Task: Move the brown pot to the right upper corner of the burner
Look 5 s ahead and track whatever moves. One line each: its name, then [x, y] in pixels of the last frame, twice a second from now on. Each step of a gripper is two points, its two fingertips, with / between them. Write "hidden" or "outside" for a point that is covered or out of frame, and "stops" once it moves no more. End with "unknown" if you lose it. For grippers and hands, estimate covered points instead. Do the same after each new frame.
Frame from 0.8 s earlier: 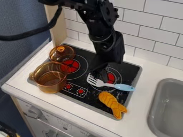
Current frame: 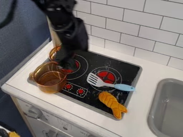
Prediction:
brown transparent pot: [50, 77] [50, 77] [50, 77] [50, 77] [51, 77] [56, 69] [65, 55] [77, 45] [102, 55] [123, 63] [125, 63]
black robot gripper: [59, 67]/[74, 71] [47, 77]/[61, 80] [35, 87]/[47, 90] [32, 93]/[44, 96] [35, 97]/[46, 96] [41, 89]/[53, 86] [50, 75]/[62, 72] [62, 64]/[74, 62] [86, 72]/[98, 70] [106, 78]/[118, 77] [109, 79]/[119, 80]

